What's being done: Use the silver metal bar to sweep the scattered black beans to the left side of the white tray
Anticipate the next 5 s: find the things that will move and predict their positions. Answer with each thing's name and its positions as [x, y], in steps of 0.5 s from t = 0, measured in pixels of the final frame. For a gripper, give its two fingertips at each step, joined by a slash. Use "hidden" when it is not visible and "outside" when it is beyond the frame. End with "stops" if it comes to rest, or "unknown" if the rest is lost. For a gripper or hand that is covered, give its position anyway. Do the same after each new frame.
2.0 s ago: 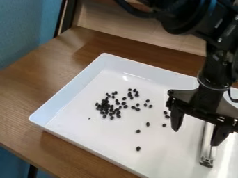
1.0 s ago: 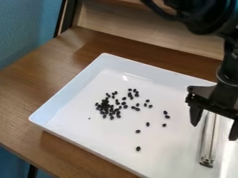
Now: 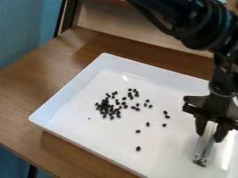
silver metal bar: [209, 133] [176, 126] [153, 117] [131, 108] [110, 102] [92, 97] [92, 92] [116, 82] [145, 89] [134, 94] [122, 97]
black beans: [121, 106] [121, 106] [118, 105] [114, 102] [102, 98] [86, 95] [82, 95] stops
black robot gripper: [200, 136]/[218, 142] [167, 128]/[183, 134] [144, 119]/[158, 124] [123, 107]/[135, 113] [103, 101]/[114, 106] [84, 96]/[96, 102] [85, 91]/[96, 96] [108, 81]/[120, 86] [136, 88]/[149, 93] [126, 93]/[138, 98] [113, 95]/[125, 100]

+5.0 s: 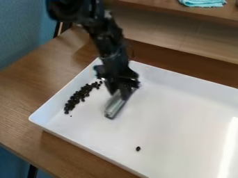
silver metal bar: [122, 97] [99, 93] [88, 88] [110, 88] [111, 114] [105, 119] [93, 118] [77, 112] [82, 104] [110, 95] [115, 90]
black robot gripper: [113, 95]/[125, 100] [89, 91]/[102, 96] [78, 85]/[91, 90] [101, 85]/[114, 91] [102, 113]/[115, 119] [96, 118]/[108, 125] [83, 118]/[95, 124] [67, 111]/[79, 117] [72, 103]/[84, 109] [100, 92]/[112, 97] [106, 87]/[118, 92]

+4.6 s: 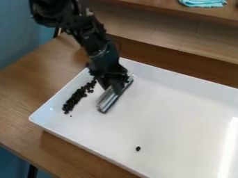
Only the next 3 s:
silver metal bar: [116, 93] [115, 90] [107, 88] [131, 82] [185, 87] [220, 113] [233, 130]
black robot gripper: [106, 90]/[118, 95] [106, 87]/[117, 92] [98, 85]/[110, 90] [122, 80]/[134, 86] [175, 87]/[189, 92] [210, 114]/[225, 120] [223, 131]/[237, 137]

